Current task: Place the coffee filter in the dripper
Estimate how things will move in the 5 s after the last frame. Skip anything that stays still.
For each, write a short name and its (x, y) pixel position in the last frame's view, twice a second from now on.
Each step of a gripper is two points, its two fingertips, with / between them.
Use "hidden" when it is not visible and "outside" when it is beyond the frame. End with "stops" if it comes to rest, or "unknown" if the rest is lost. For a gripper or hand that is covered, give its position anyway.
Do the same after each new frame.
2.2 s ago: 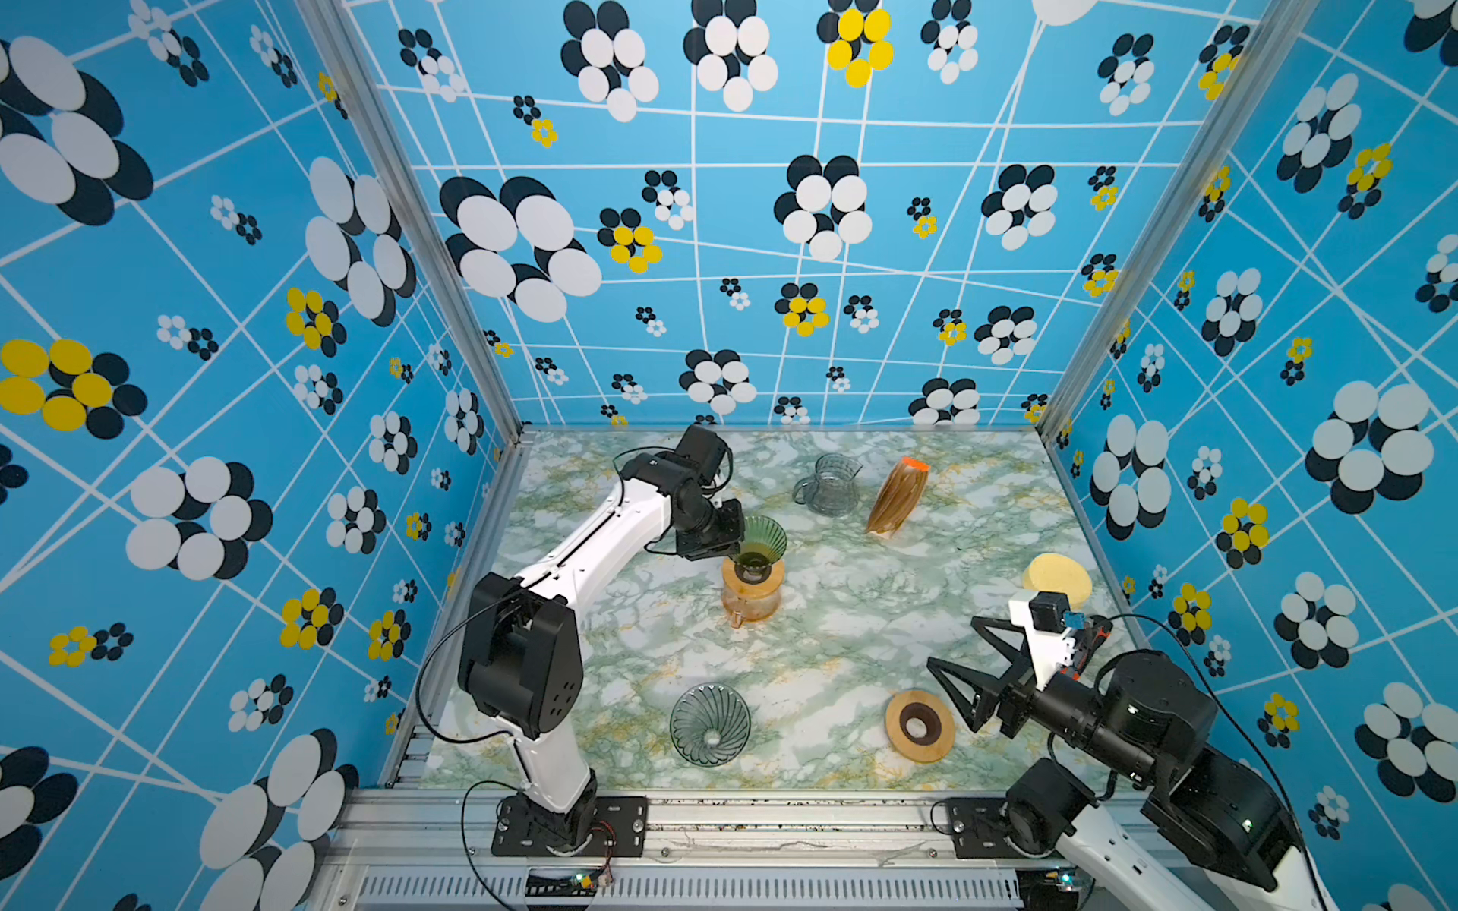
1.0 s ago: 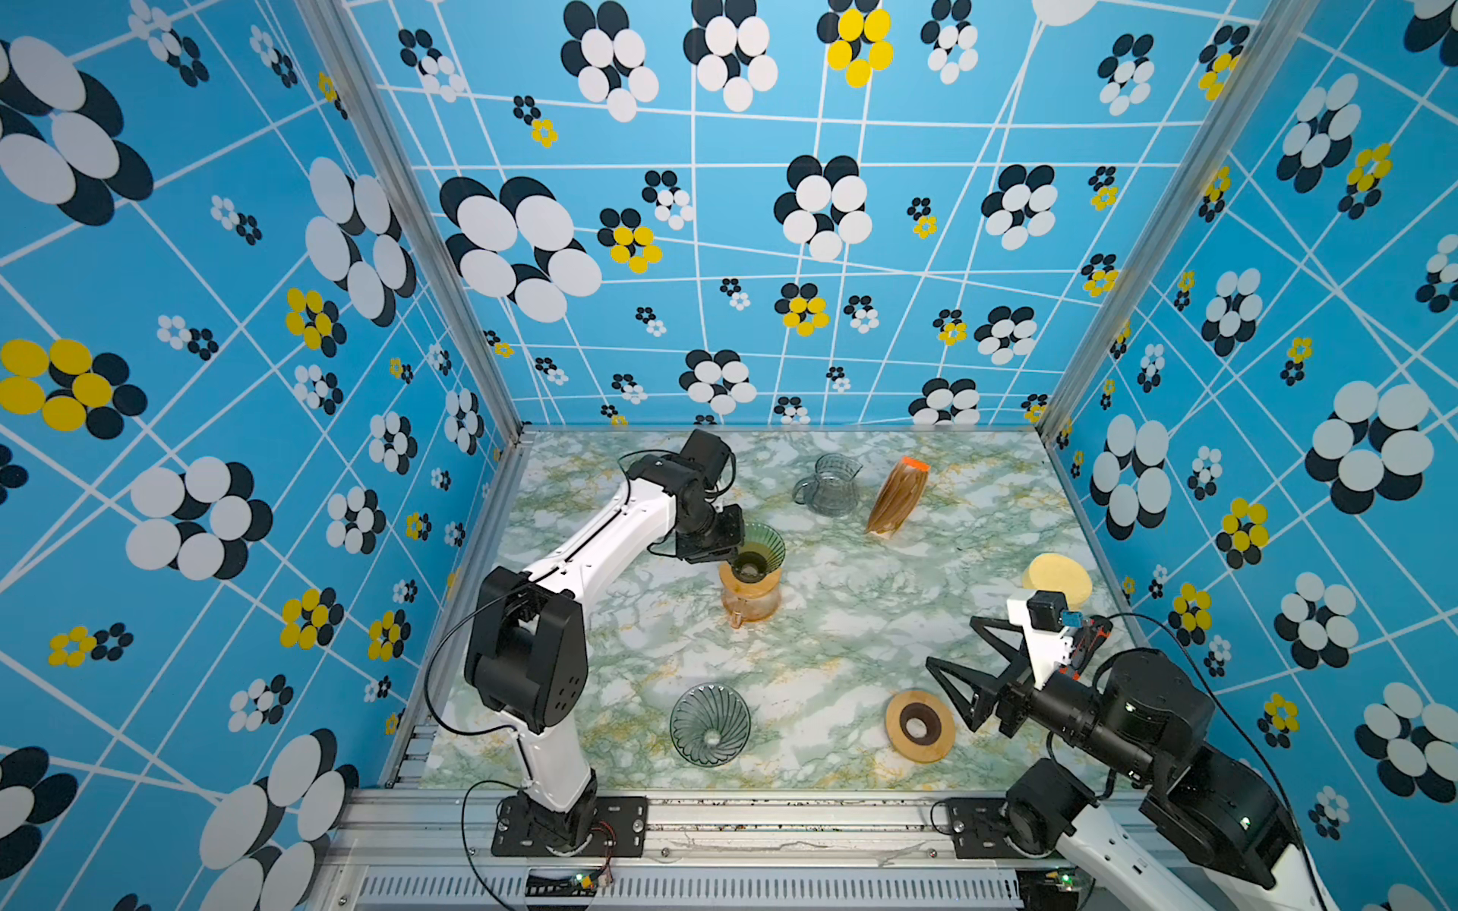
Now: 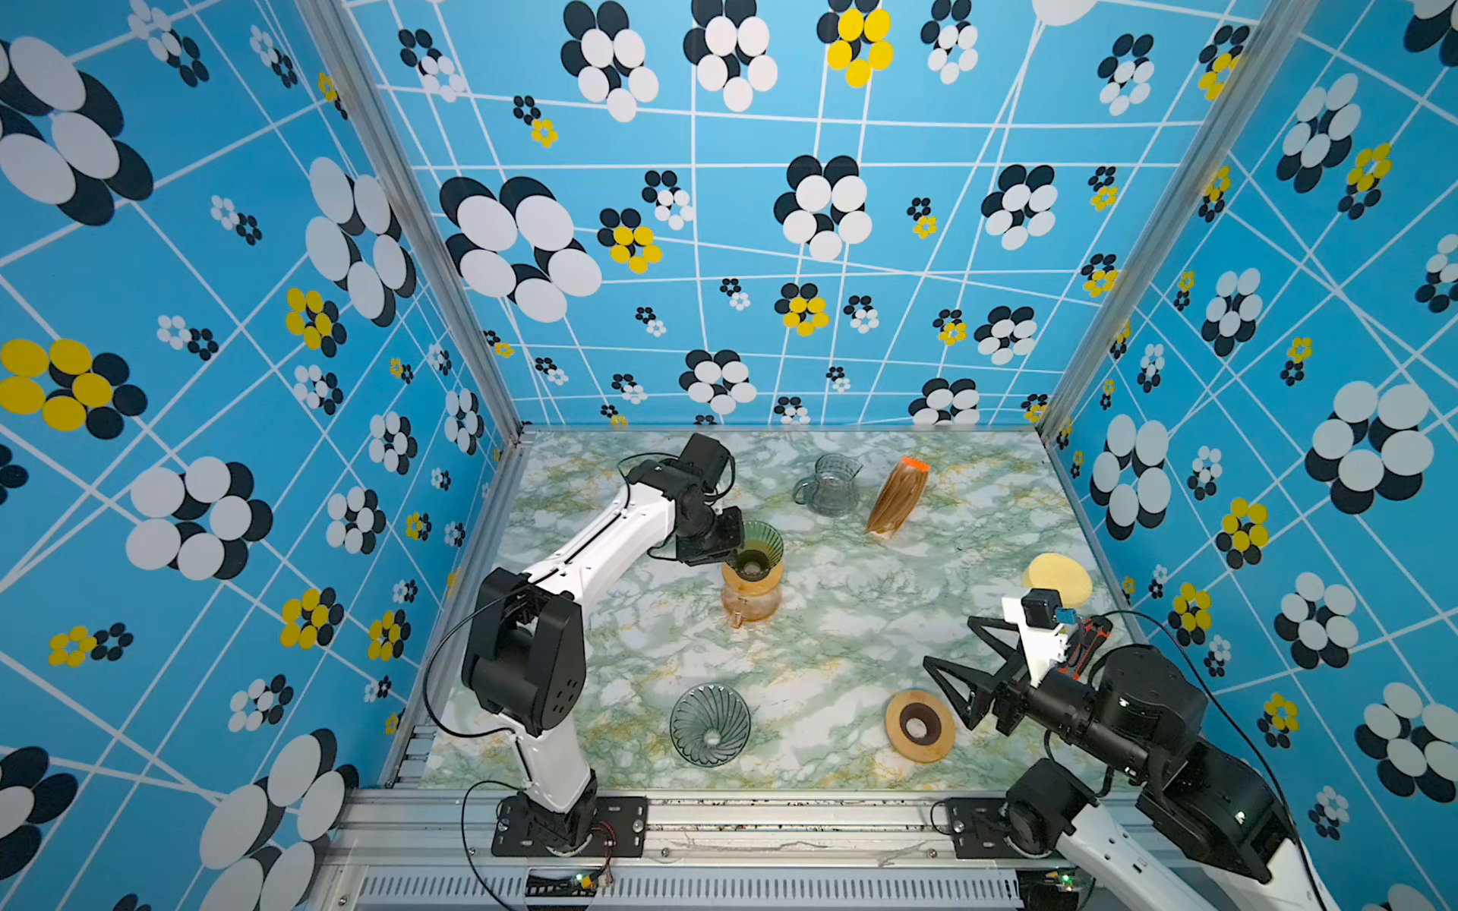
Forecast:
robot's left gripper: (733, 552)/(737, 551) (728, 555)/(741, 551) (715, 531)/(746, 526) (728, 493)/(780, 496) (765, 475)/(808, 490) (775, 497)/(816, 520) (784, 503)/(827, 531) stops
robot's right gripper: (925, 660)/(967, 623) (923, 659)/(966, 623) (926, 613)/(983, 600) (906, 541)/(968, 553) (898, 488)/(943, 497) (911, 485)/(925, 492) (907, 470)/(915, 475) stops

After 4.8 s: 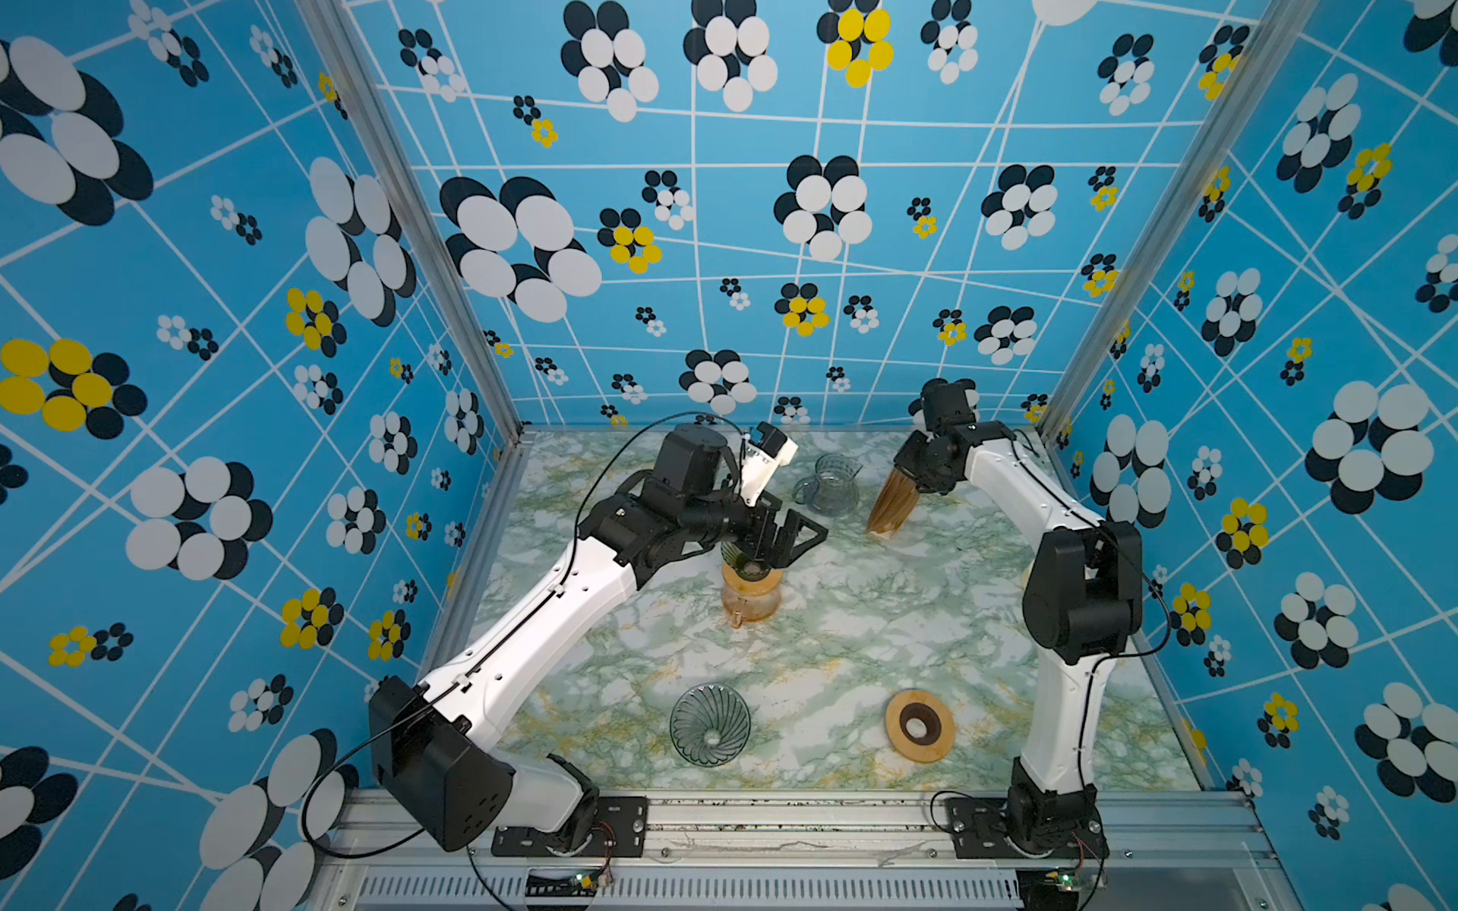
brown paper coffee filter: (893, 499) (893, 499) (893, 499) (894, 496) (889, 496) (874, 499) (858, 502) (831, 510) (795, 522) (775, 530) (758, 539)
robot's left gripper: (783, 504)/(826, 534) (785, 506)/(827, 538) (766, 520)/(810, 556) (743, 536)/(792, 562) (754, 539)/(804, 559) (749, 549)/(799, 562) (740, 544)/(789, 553) (702, 554)/(749, 557) stops
robot's right gripper: (908, 468)/(913, 471) (904, 469)/(910, 474) (902, 476)/(904, 478) (908, 470)/(910, 472) (911, 473)/(912, 474) (910, 467)/(912, 468) (872, 468)/(874, 468) (802, 495)/(804, 494) (767, 505)/(768, 504) (763, 528)/(765, 526) (751, 531)/(764, 523)

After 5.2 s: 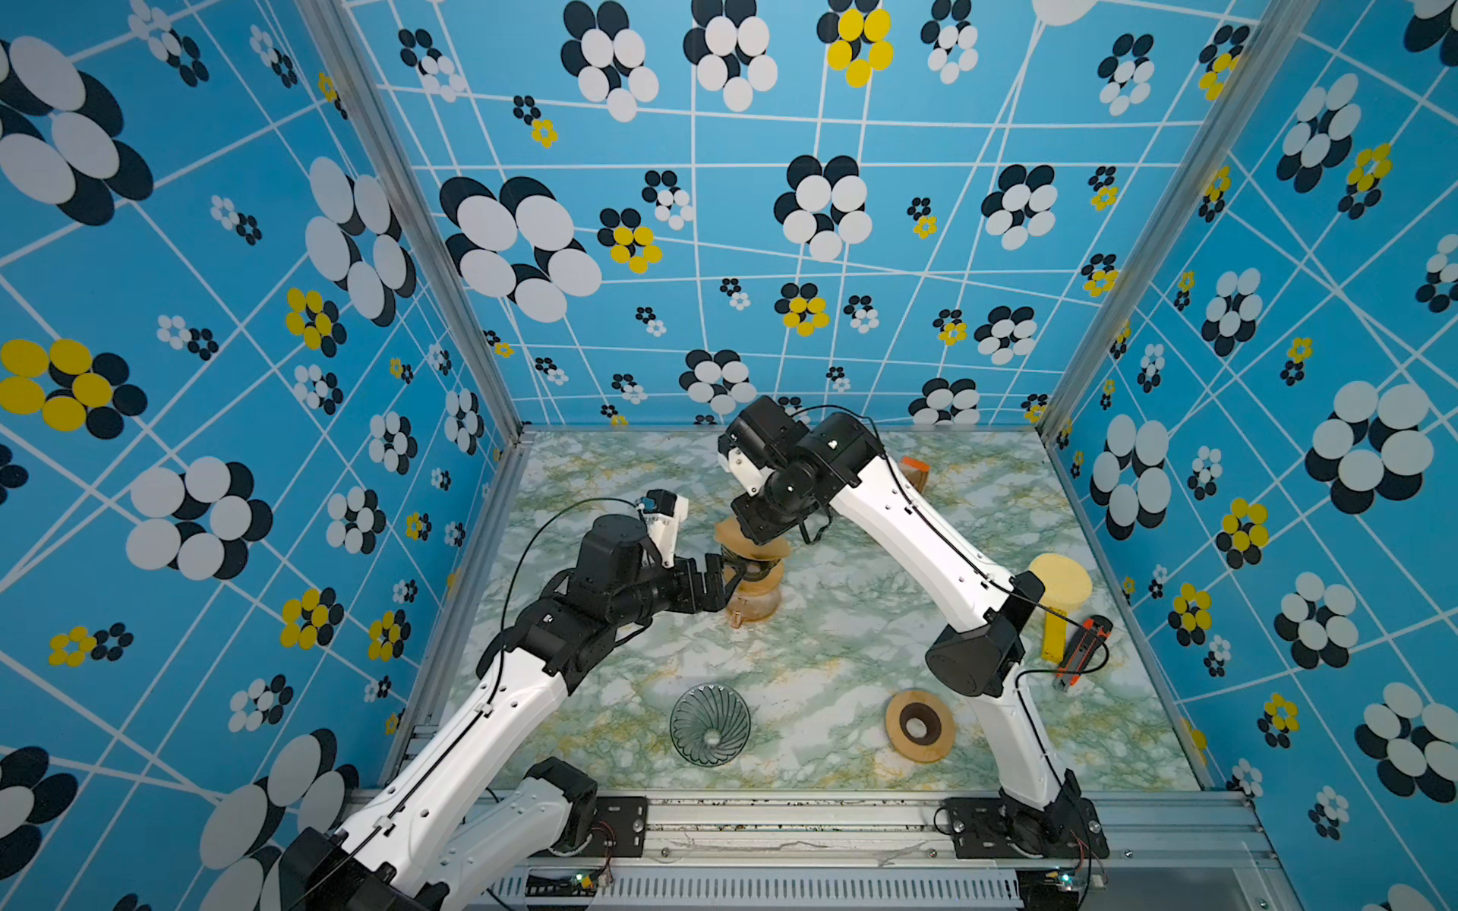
robot's left gripper: (697, 562)/(745, 566) (685, 540)/(736, 541) (687, 523)/(741, 530) (699, 522)/(750, 522) (698, 527)/(749, 527) (695, 532)/(746, 531) (692, 538)/(744, 538) stops
robot's right gripper: (745, 532)/(763, 522) (765, 537)/(798, 523) (768, 519)/(826, 515) (759, 521)/(815, 518) (757, 532)/(812, 530) (757, 538)/(812, 537) (759, 543)/(814, 542) stops

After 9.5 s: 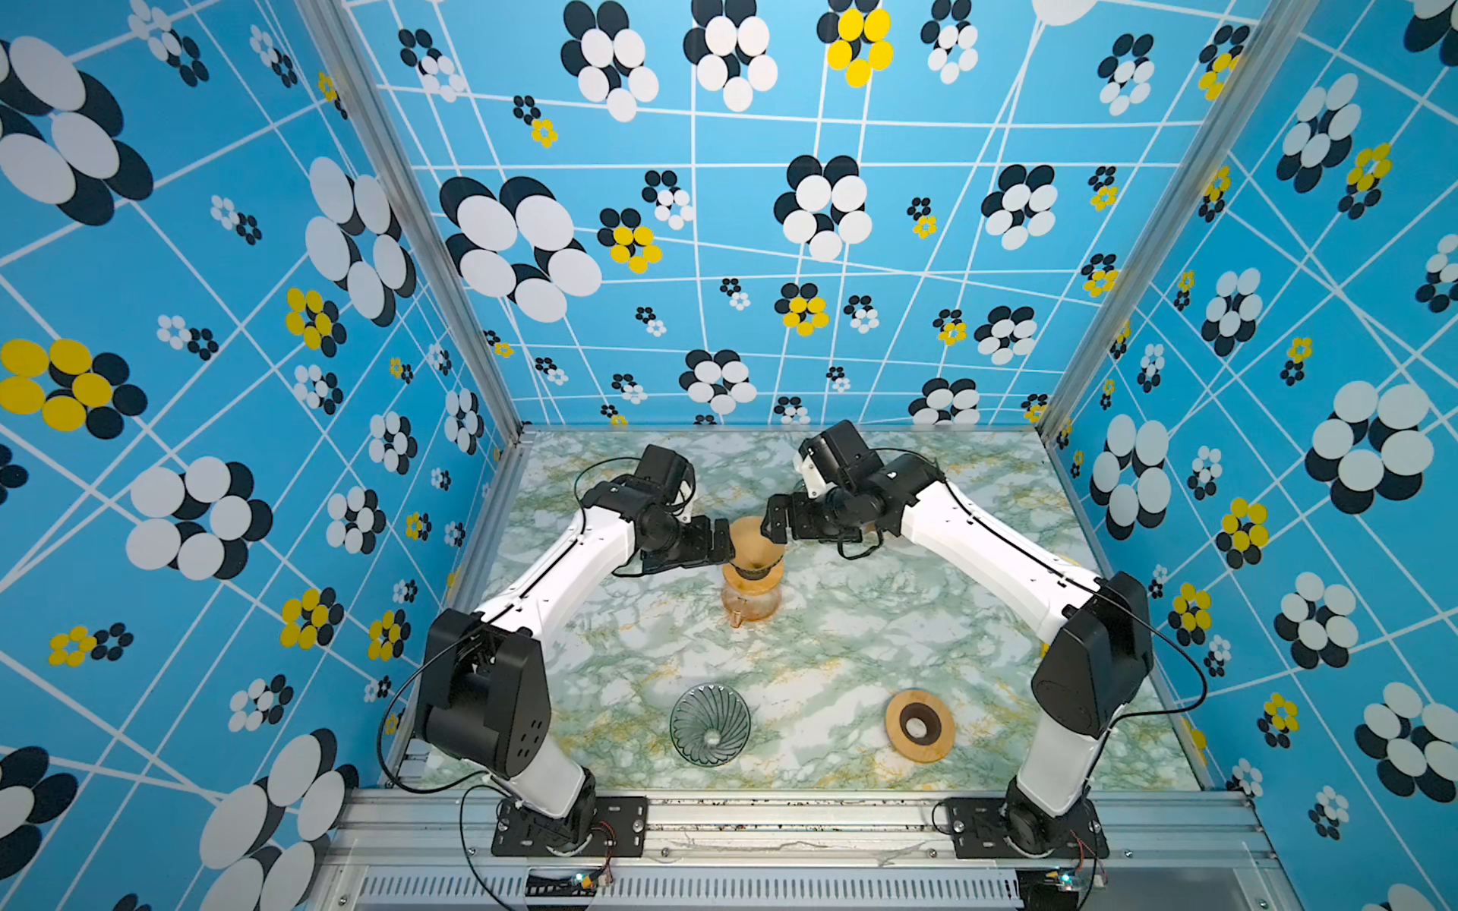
gray glass pitcher: hidden hidden (829, 485) (829, 485) (829, 485) (829, 485) (829, 485) (827, 487) (828, 492) (833, 507) (840, 526)
robot's left gripper: (681, 557)/(733, 549) (686, 551)/(737, 543) (686, 545)/(735, 545) (681, 566)/(728, 568) (678, 579)/(726, 579) stops
robot's right gripper: (763, 530)/(815, 530) (766, 529)/(819, 528) (814, 488)/(847, 488) (816, 473)/(834, 469) (821, 480)/(836, 475) (813, 482)/(826, 478) (812, 478)/(824, 474) (815, 480)/(823, 477) (815, 484)/(821, 482) (818, 506)/(822, 504) (826, 526)/(829, 524)

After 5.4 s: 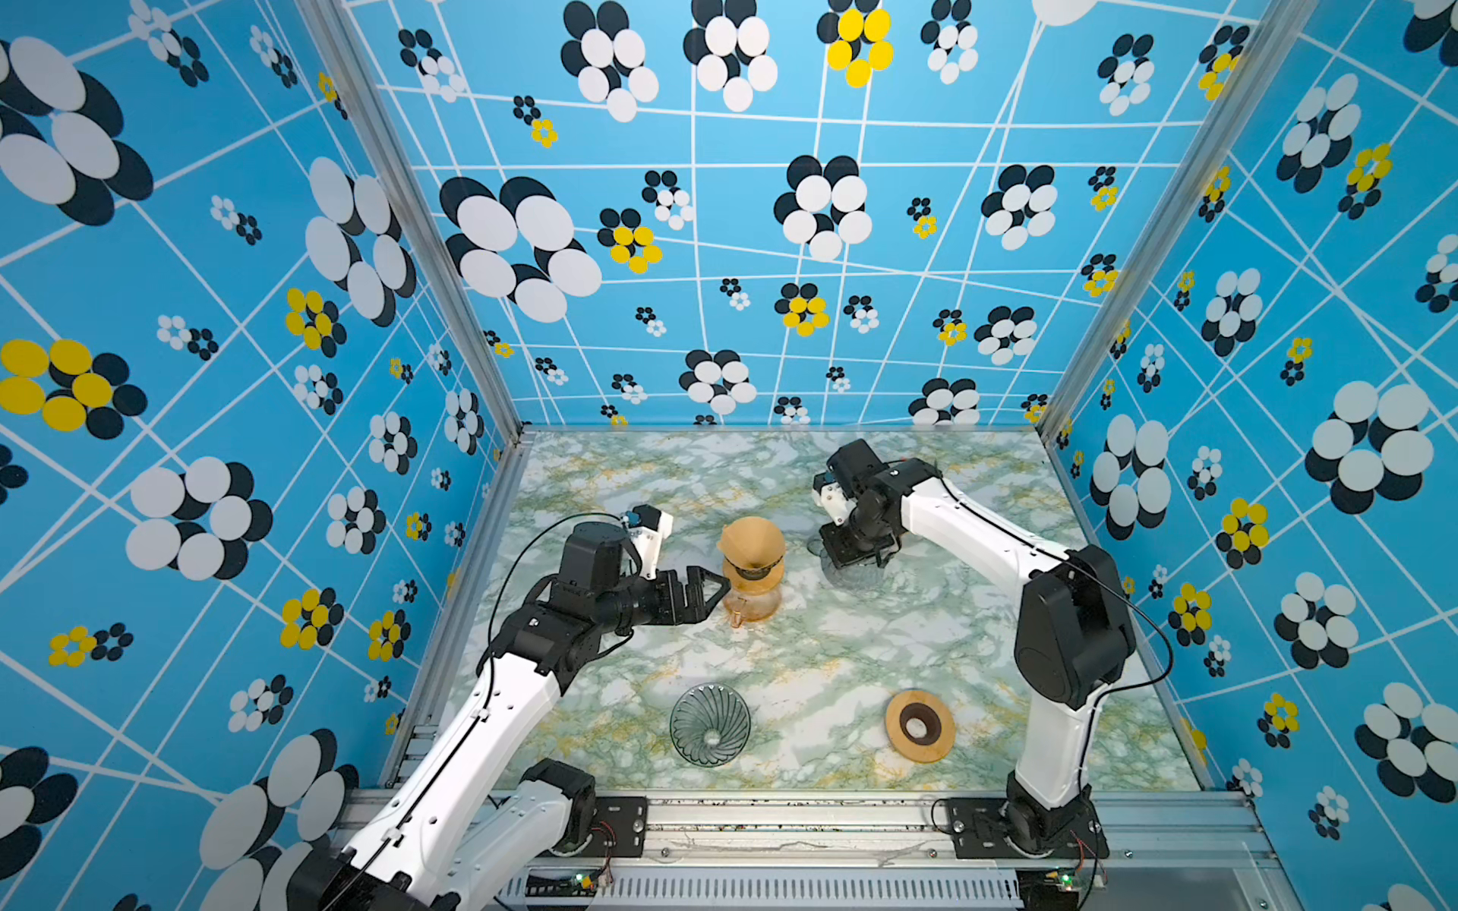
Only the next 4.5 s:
gray glass pitcher: (848, 553) (857, 601) (843, 617) stops
robot's left gripper: (684, 584)/(728, 583) (688, 586)/(733, 585) (690, 587)/(734, 587) (689, 586)/(733, 586) (689, 586)/(734, 586) (692, 593)/(739, 595) (752, 625)/(800, 639) (838, 671)/(891, 692) (853, 672)/(906, 691) (854, 672)/(906, 691)
robot's right gripper: (833, 559)/(837, 558) (844, 606)/(848, 604) (830, 623)/(834, 621) (821, 633)/(825, 631) (815, 634)/(822, 630) (821, 609)/(839, 601) (883, 634)/(925, 638) (914, 691)/(973, 717) (917, 713)/(956, 734) (917, 715)/(942, 728)

